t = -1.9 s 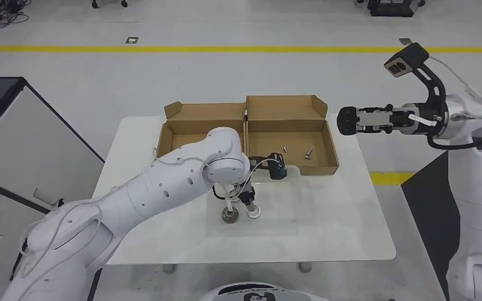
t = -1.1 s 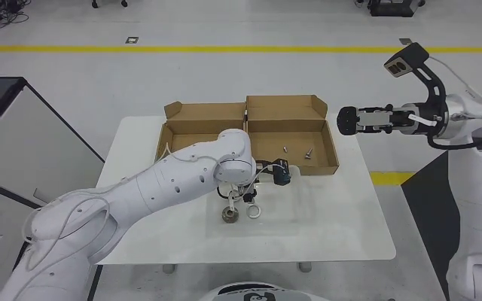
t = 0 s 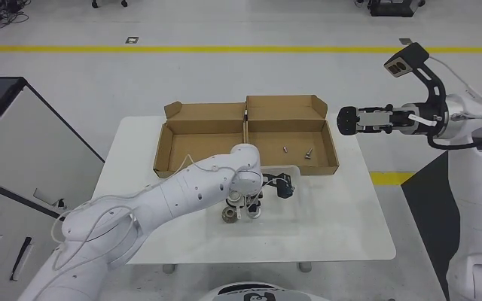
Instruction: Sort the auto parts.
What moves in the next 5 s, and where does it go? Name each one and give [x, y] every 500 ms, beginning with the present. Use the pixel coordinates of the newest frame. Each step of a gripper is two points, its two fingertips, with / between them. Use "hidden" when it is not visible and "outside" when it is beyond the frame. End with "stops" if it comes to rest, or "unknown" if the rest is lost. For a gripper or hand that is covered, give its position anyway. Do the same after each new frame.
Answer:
silver metal ring: [254, 211] [254, 211] [254, 211] [254, 210] [256, 203] [257, 197] [260, 183] [252, 171] [253, 166] [248, 157] [225, 144]
robot's left gripper: [253, 195]/[254, 214] [251, 193]/[252, 211] [251, 195]/[252, 213] [250, 199]/[251, 210] [253, 200]/[253, 201] [257, 187]/[257, 188] [257, 174]/[257, 175] [256, 165]/[256, 165] [258, 159]/[258, 159] [258, 145]/[258, 145] [242, 134]/[242, 134]

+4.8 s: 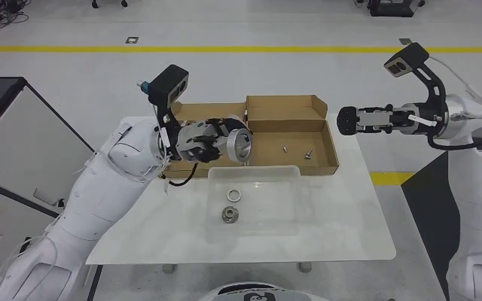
silver metal ring: [240, 145] [204, 141] [170, 136] [138, 124] [115, 115] [128, 121] [142, 126] [149, 129] [197, 125] [231, 122] [230, 123]
robot's left gripper: [251, 134]/[251, 134] [208, 131]/[207, 132] [204, 122]/[203, 123] [221, 125]/[221, 126] [132, 93]/[132, 94] [235, 125]/[235, 126] [176, 112]/[175, 112] [169, 111]/[168, 112] [212, 107]/[212, 108] [240, 116]/[240, 116] [230, 116]/[230, 117]

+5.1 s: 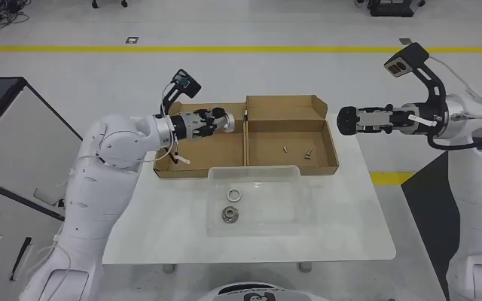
silver metal ring: [229, 123] [226, 131] [223, 138] [225, 146] [227, 153] stops
robot's left gripper: [226, 117]/[227, 118] [229, 122]/[229, 122] [221, 135]/[221, 135] [223, 143]/[224, 143] [224, 150]/[224, 150] [226, 151]/[226, 151] [214, 130]/[233, 156] [213, 106]/[233, 134] [224, 105]/[236, 137] [234, 112]/[245, 146] [236, 115]/[246, 150]

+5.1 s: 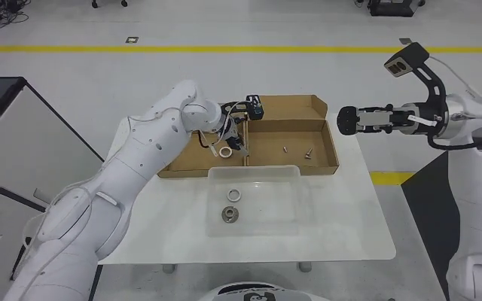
silver metal ring: [234, 196] [234, 196] [234, 196] [234, 196] [234, 196] [234, 196] [236, 197] [242, 204] [241, 203] [243, 200] [244, 197]
robot's left gripper: [237, 120]/[247, 156] [232, 149]/[239, 192] [230, 173]/[232, 208] [234, 182]/[233, 198] [233, 182]/[233, 199] [232, 181]/[232, 195] [235, 183]/[235, 198] [243, 191]/[243, 206] [239, 189]/[239, 202] [241, 189]/[241, 203] [241, 198]/[241, 199]

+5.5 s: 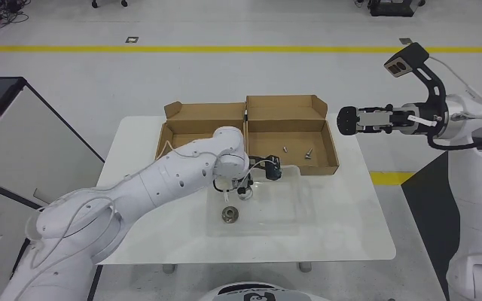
silver metal ring: [246, 193] [249, 189] [255, 182] [253, 172] [248, 160] [238, 140] [205, 120] [186, 118] [182, 121] [180, 120] [217, 124]
robot's left gripper: [244, 187]/[244, 188] [250, 182]/[250, 183] [255, 176]/[255, 176] [257, 164]/[257, 165] [253, 145]/[252, 146] [255, 134]/[255, 135] [217, 95]/[216, 96] [202, 103]/[202, 104] [220, 110]/[219, 111] [170, 93]/[169, 94] [227, 111]/[227, 112]

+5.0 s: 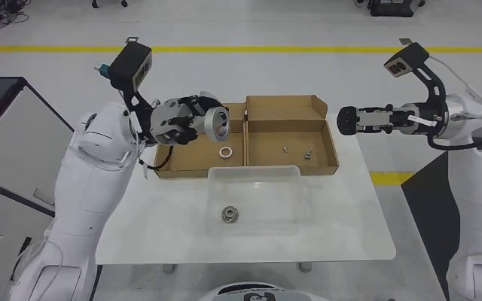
silver metal ring: [217, 124] [145, 108] [201, 119] [167, 111] [180, 108] [216, 112] [218, 120] [215, 129] [211, 139] [207, 146] [206, 152]
robot's left gripper: [227, 111]/[227, 112] [163, 90]/[162, 91] [213, 104]/[213, 105] [180, 93]/[179, 94] [197, 87]/[196, 88] [225, 105]/[225, 105] [216, 114]/[217, 114] [204, 123]/[204, 123] [209, 134]/[209, 134] [205, 142]/[205, 143] [205, 148]/[205, 148]

